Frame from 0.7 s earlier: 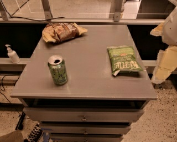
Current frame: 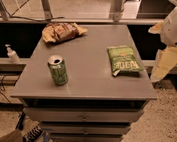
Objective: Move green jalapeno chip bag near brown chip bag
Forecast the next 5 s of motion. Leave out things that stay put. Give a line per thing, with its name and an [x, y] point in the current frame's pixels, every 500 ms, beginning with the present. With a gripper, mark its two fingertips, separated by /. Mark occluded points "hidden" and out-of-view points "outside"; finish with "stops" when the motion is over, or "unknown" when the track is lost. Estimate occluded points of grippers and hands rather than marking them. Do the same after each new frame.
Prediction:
green jalapeno chip bag: [124, 60] [124, 60] [124, 60] [124, 60] [123, 60] [122, 59] [118, 53] [115, 49] [112, 44] [110, 38] [110, 34]
robot gripper: [153, 80]/[149, 31] [148, 80]/[144, 35] [142, 79]/[139, 40] [136, 79]/[134, 47] [131, 76]/[130, 56] [128, 69]/[128, 61] [126, 59]/[126, 54] [123, 52]/[124, 46] [121, 45]/[121, 39] [118, 40]/[119, 34] [116, 35]/[117, 30]

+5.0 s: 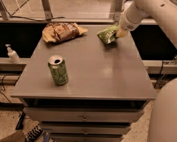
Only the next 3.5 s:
green jalapeno chip bag: [110, 34] [101, 31] [93, 31] [88, 33] [86, 34] [84, 35] stops
robot gripper: [116, 35]/[117, 30] [108, 33]/[108, 27] [98, 33]/[98, 28] [91, 34]/[91, 29] [88, 37]/[88, 29] [85, 39]/[84, 29] [86, 45]/[85, 24] [95, 44]/[96, 18]

